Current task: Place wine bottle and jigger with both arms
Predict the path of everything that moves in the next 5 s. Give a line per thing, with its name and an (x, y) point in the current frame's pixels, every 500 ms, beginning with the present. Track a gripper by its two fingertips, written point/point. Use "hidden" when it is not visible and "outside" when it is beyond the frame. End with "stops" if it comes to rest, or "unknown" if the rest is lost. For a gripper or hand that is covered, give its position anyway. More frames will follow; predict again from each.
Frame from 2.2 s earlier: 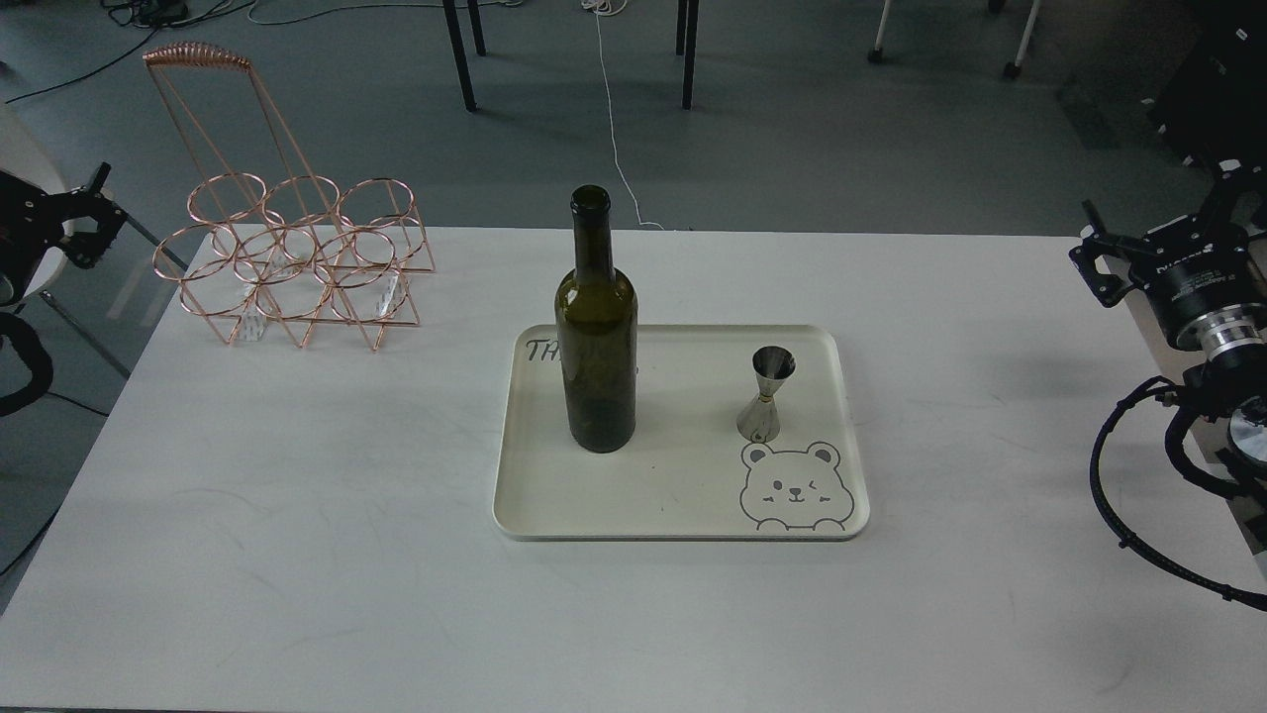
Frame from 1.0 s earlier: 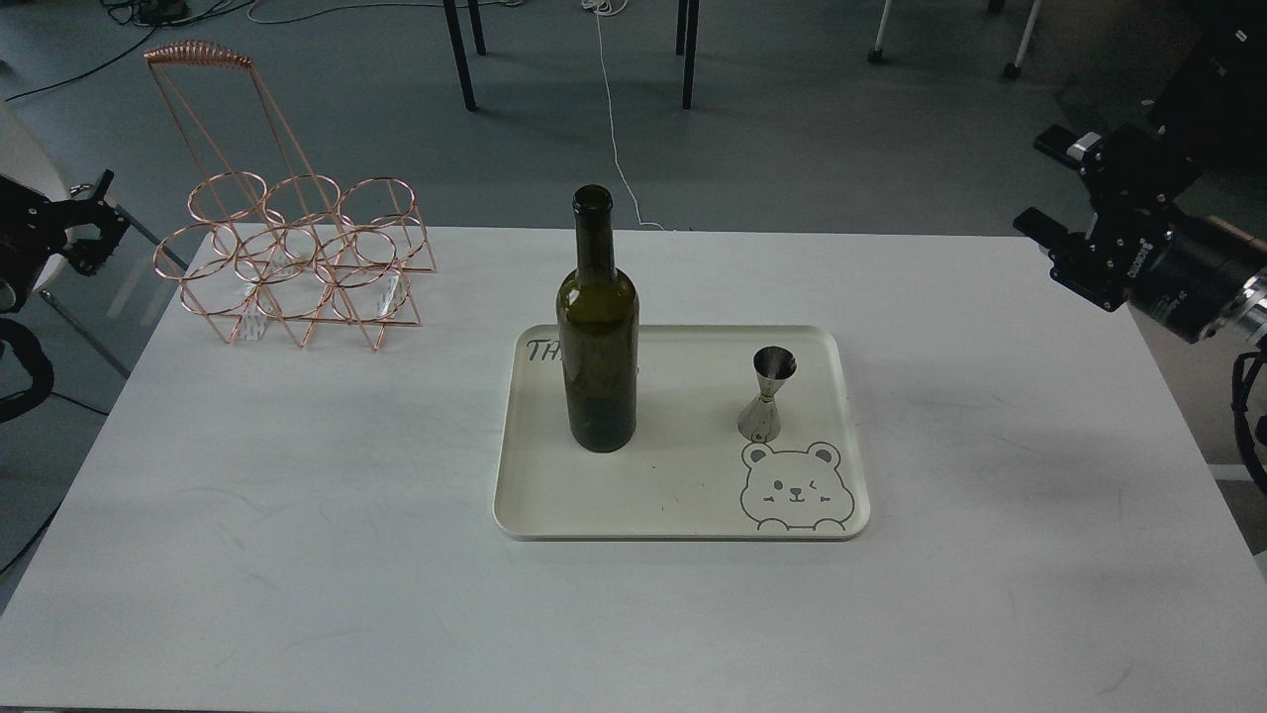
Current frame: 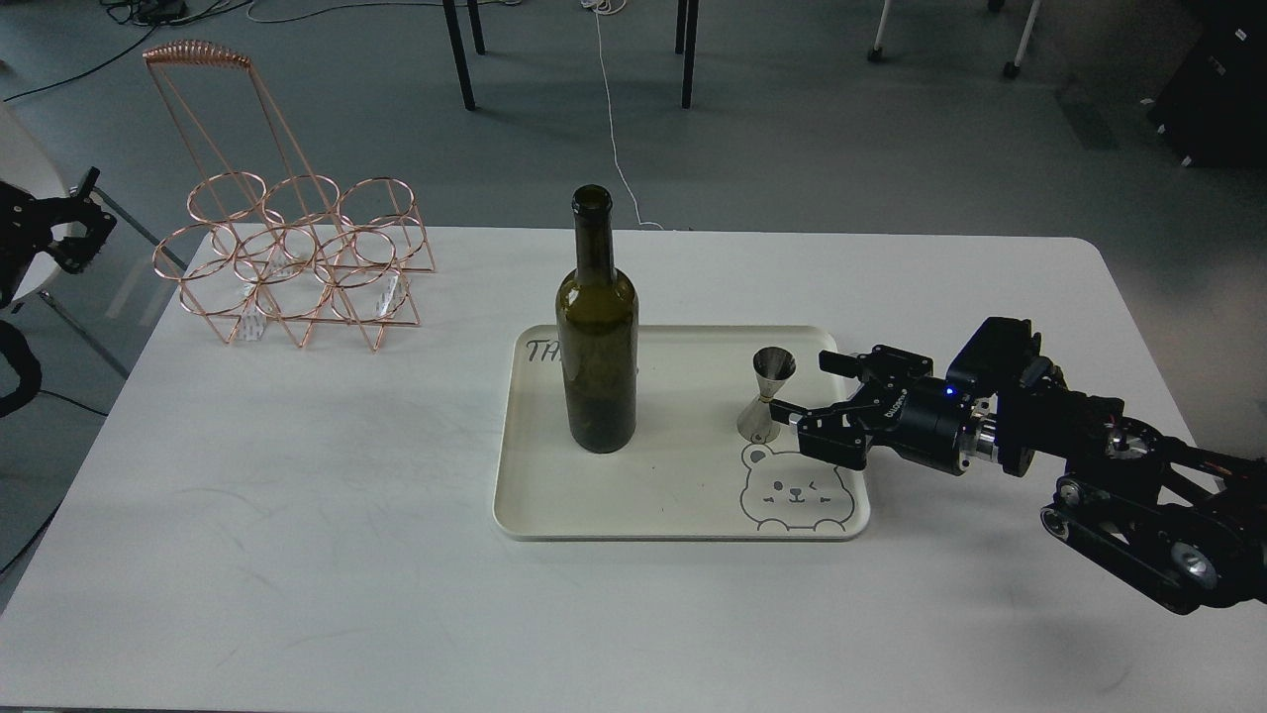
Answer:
steel jigger: (766, 394) (766, 394) (767, 390) (798, 347) (923, 298) (1053, 351) (1042, 399) (1025, 405) stops
robot's left gripper: outside/(89, 164) outside/(88, 162) outside/(81, 159) outside/(75, 155) outside/(63, 151) outside/(49, 147) outside/(48, 143) outside/(42, 141) outside outside/(20, 62) (354, 128)/(328, 187)
robot's right gripper: (767, 415)/(809, 373) (740, 419)/(765, 393) (754, 401)/(761, 394) (759, 379)/(759, 378) (916, 267)/(917, 267) (1050, 368)/(1051, 367) (1019, 404)/(1033, 401) (1007, 420)/(1054, 410) (1093, 464)/(1162, 450) outside outside/(1240, 130)

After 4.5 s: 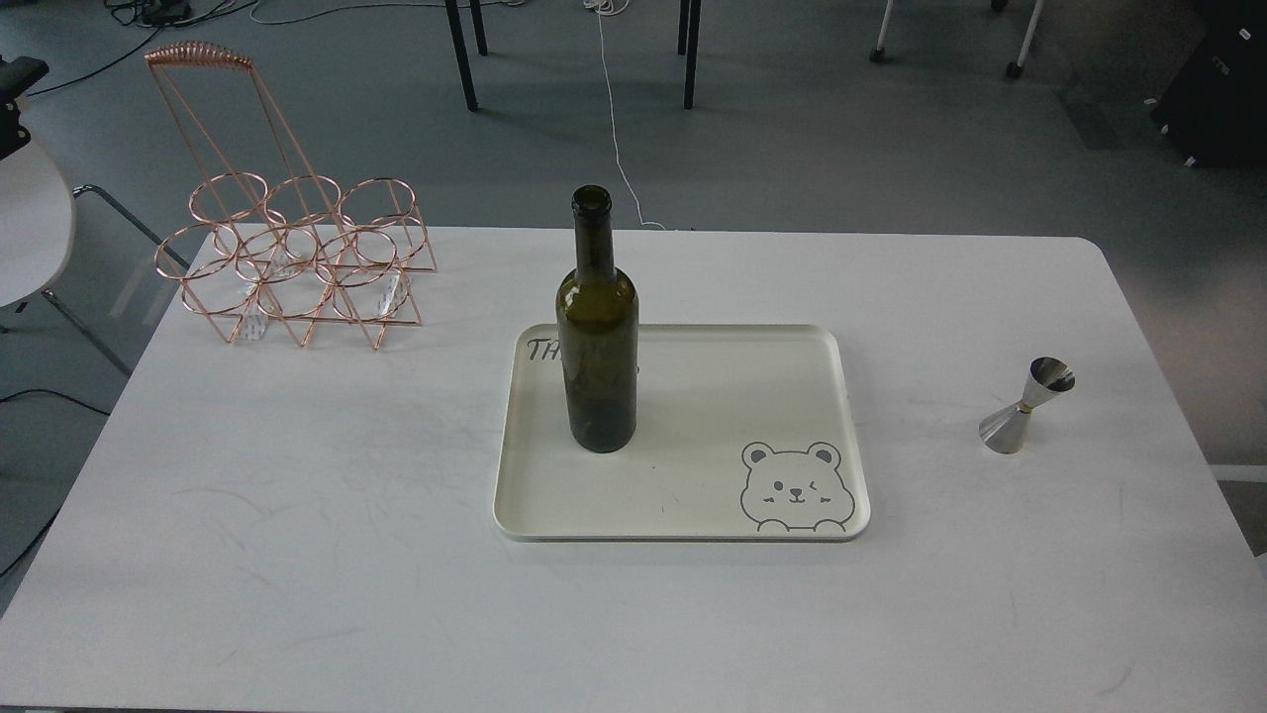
dark green wine bottle: (596, 337) (596, 337) (596, 337) (596, 337) (596, 337) (529, 274) (444, 194) (331, 144) (285, 125) (294, 133) (313, 125)
robot's left gripper: outside/(33, 60) (388, 162)/(352, 205) (558, 298)/(494, 244) (630, 293)/(574, 243) (649, 256)/(608, 224) (627, 228)/(620, 222) (464, 51)/(455, 46) outside outside outside outside
robot's right gripper: outside (1265, 44)/(1234, 129) outside/(1232, 105) outside/(1225, 105) outside/(1226, 105) outside/(1226, 105) outside/(1235, 101) outside/(1224, 103) stops

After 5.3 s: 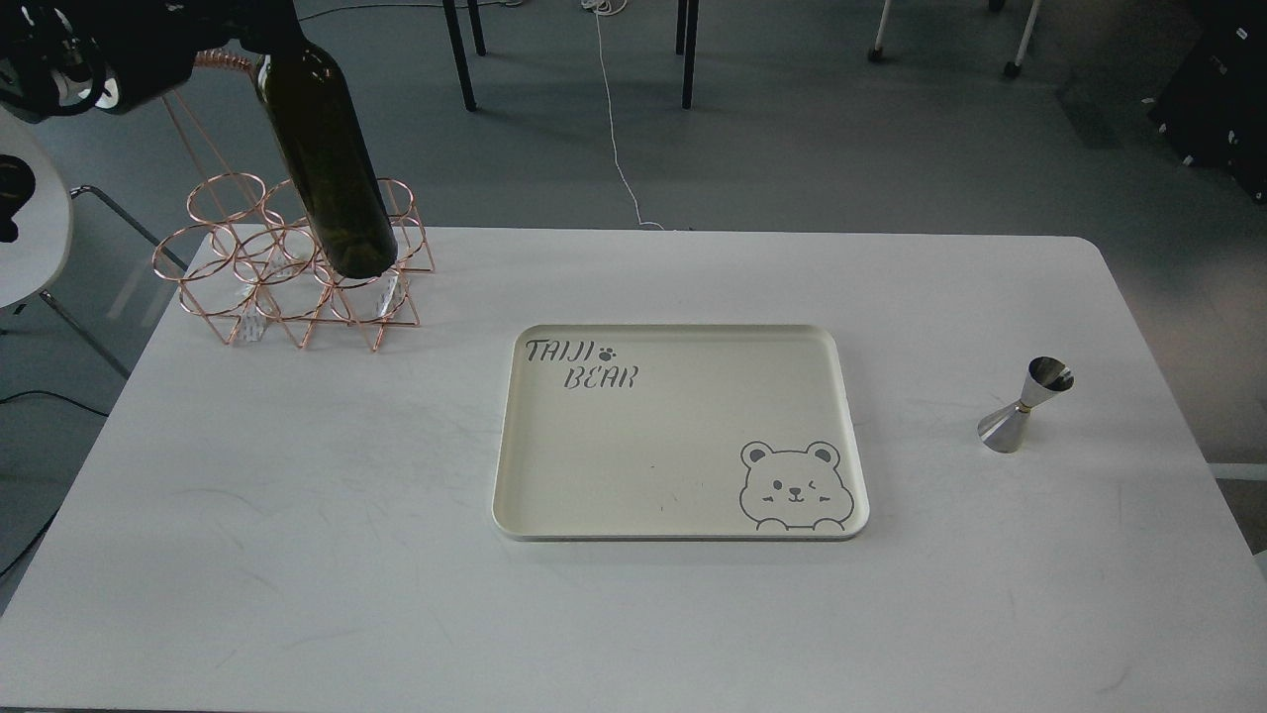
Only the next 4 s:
dark green wine bottle: (323, 135) (317, 121) (317, 129) (321, 148) (325, 180) (333, 212) (337, 226) stops
robot's left gripper: outside outside outside outside (318, 37)/(296, 30) (337, 78)/(295, 71) (341, 64)/(268, 64) outside outside/(69, 86)
robot's right gripper: outside/(1224, 104) outside/(1222, 105) outside/(1221, 105) outside/(1219, 106) outside/(1220, 105) outside/(1219, 106) outside/(1220, 104) outside/(1252, 88) outside

